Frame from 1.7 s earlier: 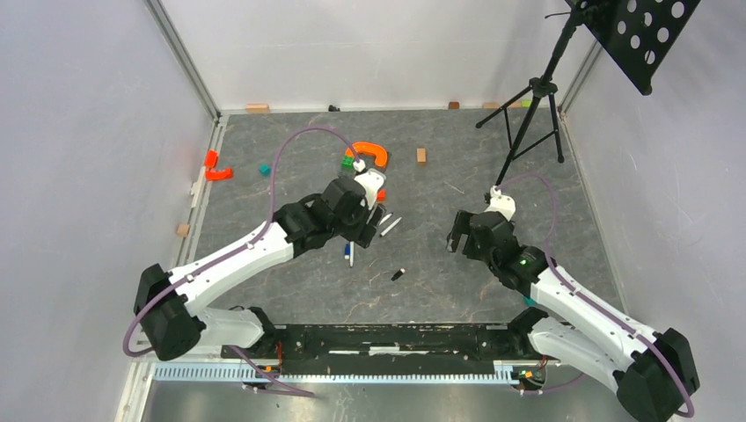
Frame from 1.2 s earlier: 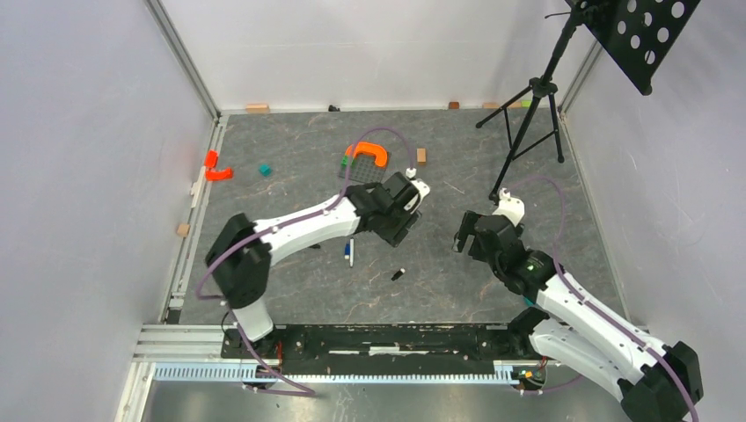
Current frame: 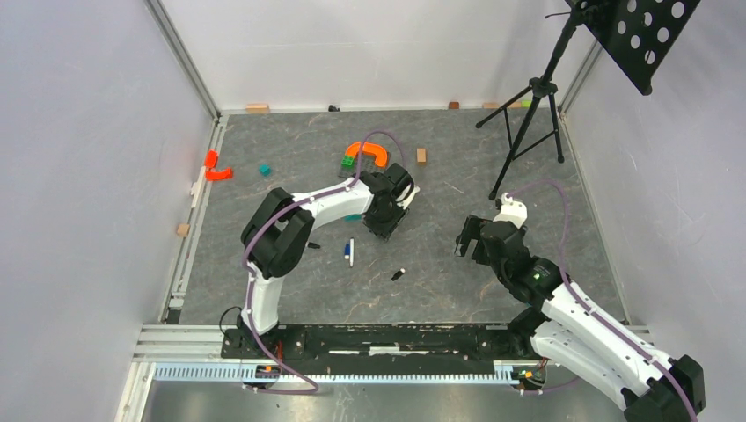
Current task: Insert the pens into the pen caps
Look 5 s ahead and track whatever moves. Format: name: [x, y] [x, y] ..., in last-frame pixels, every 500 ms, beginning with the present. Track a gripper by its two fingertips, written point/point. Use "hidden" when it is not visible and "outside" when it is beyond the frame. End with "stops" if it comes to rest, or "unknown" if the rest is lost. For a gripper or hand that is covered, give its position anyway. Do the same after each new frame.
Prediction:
white pen: hidden hidden [390, 226] [404, 222] [419, 218] [430, 218] [434, 217] [436, 218] stops
robot's left gripper: [379, 234]/[387, 240] [380, 233]/[385, 236] [384, 231]/[385, 232] [392, 235]/[393, 235] [415, 226]/[416, 226] [422, 230]/[423, 230] [428, 229]/[429, 229] [431, 231]/[432, 232] [432, 229]/[432, 230] [433, 230]/[433, 230] [424, 221]/[437, 235]
robot's right gripper: [459, 238]/[491, 244] [457, 239]/[490, 245] [458, 240]/[490, 245] [457, 237]/[489, 241] [447, 226]/[470, 225] [434, 220]/[445, 216] [429, 221]/[437, 217] stops

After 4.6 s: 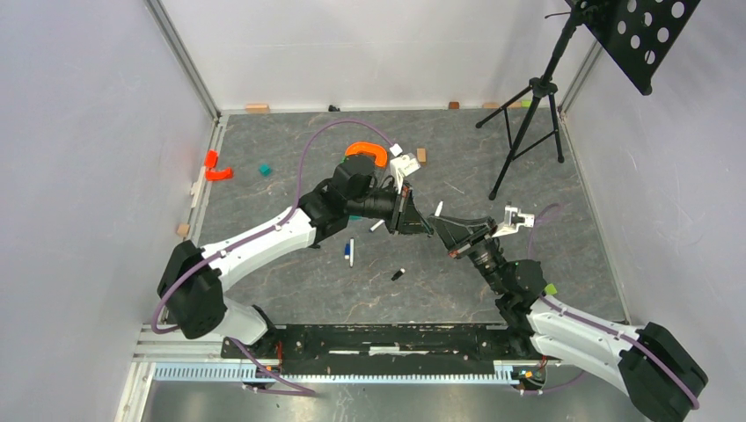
white pen: [437, 217] [442, 217] [473, 219] [480, 225] [473, 224] [465, 226] [480, 229] stops
robot's left gripper: [433, 229]/[433, 230] [420, 220]/[436, 235] [383, 209]/[409, 228] [373, 225]/[397, 246] [373, 239]/[394, 264] [375, 248]/[390, 269] [391, 266]/[401, 282] [395, 269]/[402, 280] [399, 269]/[404, 278] [397, 269]/[403, 278] [400, 275]/[401, 275]
robot's right gripper: [429, 216]/[429, 216] [438, 212]/[438, 212] [470, 215]/[470, 215] [477, 222]/[477, 222] [471, 222]/[471, 222] [463, 224]/[463, 224] [478, 225]/[478, 225] stops

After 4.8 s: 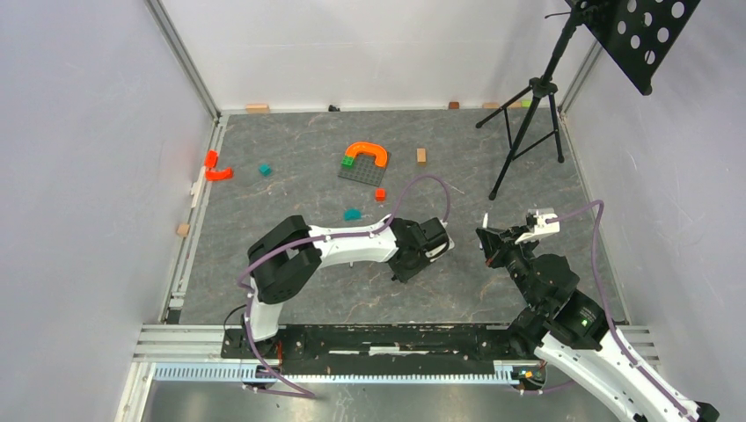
white pen: [483, 230] [483, 230] [465, 229] [433, 231] [411, 228] [402, 217] [401, 214] [401, 213] stops
black pen cap: [397, 274] hidden [396, 199] [397, 182] [395, 176] [394, 176] [396, 180] [398, 182] stops
robot's left gripper: [399, 271]/[402, 277] [400, 273]/[400, 273] [398, 206]/[398, 206] [401, 172]/[401, 172] [395, 171]/[395, 171] [395, 170]/[395, 170] [398, 176]/[398, 176] [399, 178]/[399, 178] stops
robot's right gripper: [480, 227]/[480, 227] [481, 227]/[481, 227] [468, 224]/[468, 224] [428, 230]/[428, 230] [404, 228]/[404, 228] [396, 215]/[396, 215] [396, 212]/[396, 212] [396, 211]/[396, 211] [396, 210]/[396, 210] stops

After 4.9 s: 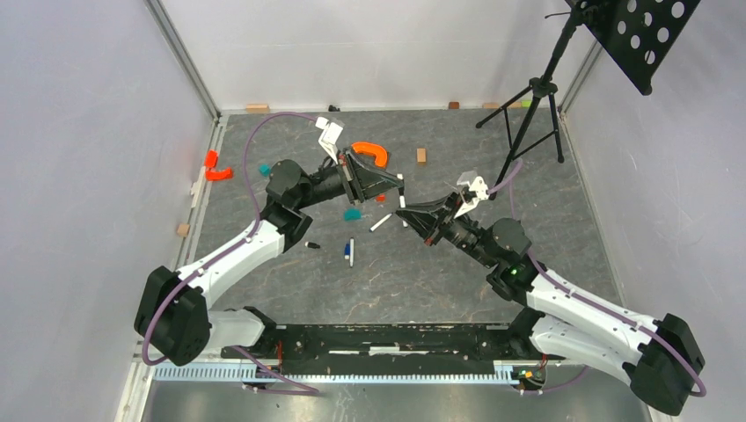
white pen: [403, 209] [402, 207] [402, 206] [403, 205] [403, 204] [403, 211] [404, 220] [411, 222] [420, 203] [413, 200] [400, 209]
black pen cap: [401, 185] [400, 183] [400, 182] [401, 182] [402, 180] [399, 190] [398, 202] [407, 205] [420, 183] [409, 179] [392, 188]
robot's left gripper: [403, 182]/[403, 182] [403, 179]/[403, 179] [402, 179]/[402, 179] [402, 179]/[402, 179] [404, 177]/[404, 177] [401, 186]/[401, 186] [401, 201]/[401, 201] [403, 210]/[403, 210] [403, 197]/[400, 229] [381, 175]/[394, 200] [387, 177]/[398, 194]
robot's right gripper: [399, 206]/[399, 206] [398, 204]/[398, 204] [399, 203]/[399, 203] [401, 201]/[401, 201] [401, 199]/[401, 199] [399, 204]/[399, 204] [399, 220]/[399, 220] [401, 230]/[401, 230] [420, 207]/[420, 207] [414, 191]/[414, 191] [395, 207]/[395, 207]

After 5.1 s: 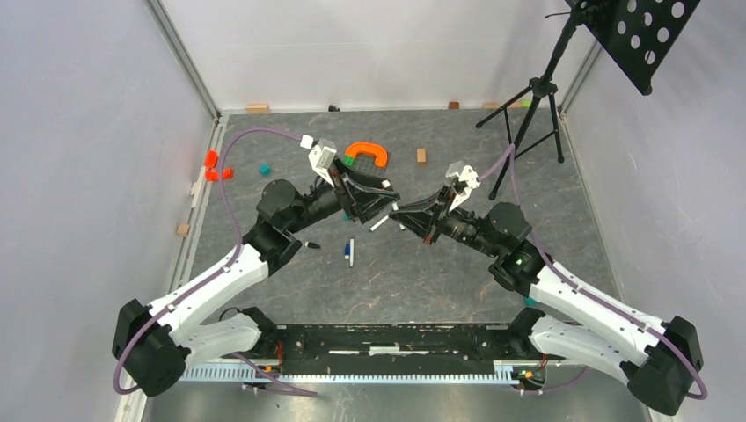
white pen: [396, 212] [394, 209] [393, 212] [408, 206] [436, 200] hidden hidden [446, 242] stops
black pen cap: [388, 191] [386, 188] [386, 193] [403, 186] [432, 181] hidden hidden hidden [443, 226] stops
robot's left gripper: [390, 180]/[399, 192] [396, 187]/[397, 189] [399, 191]/[399, 194] [385, 180]/[391, 210] [323, 154]/[356, 155] [313, 163]/[347, 162] [315, 163]/[349, 163] [323, 165]/[357, 168] [357, 182]/[380, 194] [371, 215]/[387, 231] [373, 219]/[384, 231]
robot's right gripper: [392, 210]/[392, 210] [390, 207]/[390, 207] [389, 208]/[389, 208] [401, 207]/[401, 207] [441, 211]/[441, 211] [452, 240]/[452, 240] [446, 241]/[452, 240] [442, 240]/[463, 235] [452, 217]/[481, 214] [463, 221]/[492, 217] [462, 225]/[490, 220]

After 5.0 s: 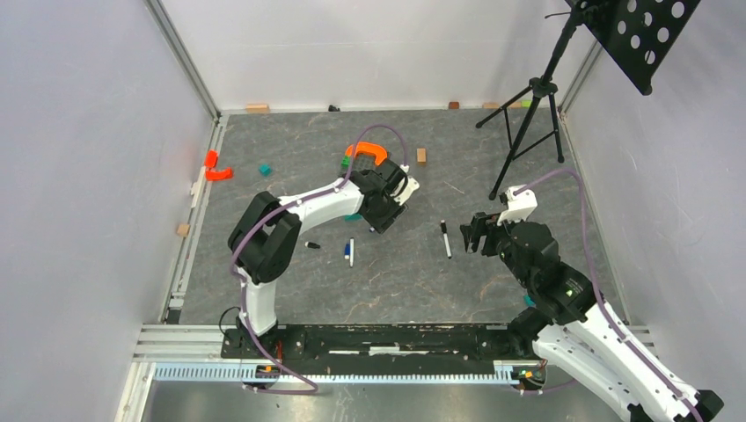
white pen: [380, 222] [384, 223] [389, 223] [403, 214] [412, 206] [415, 203] [420, 209] stops
robot's left gripper: [373, 219]/[384, 230] [378, 227]/[379, 229] [384, 231]/[384, 231] [399, 220]/[399, 220] [407, 214]/[407, 214] [410, 211]/[410, 211] [415, 217]/[415, 217] [418, 221]/[418, 221] [410, 213]/[426, 232] [416, 221]/[425, 236] [421, 222]/[423, 227]
robot's right gripper: [462, 225]/[490, 220] [461, 227]/[488, 221] [466, 229]/[492, 224] [462, 226]/[484, 223] [443, 221]/[456, 218] [426, 210]/[436, 206] [421, 204]/[430, 202] [418, 205]/[424, 203] [425, 202]/[425, 202] [431, 196]/[431, 196] [421, 200]/[421, 200]

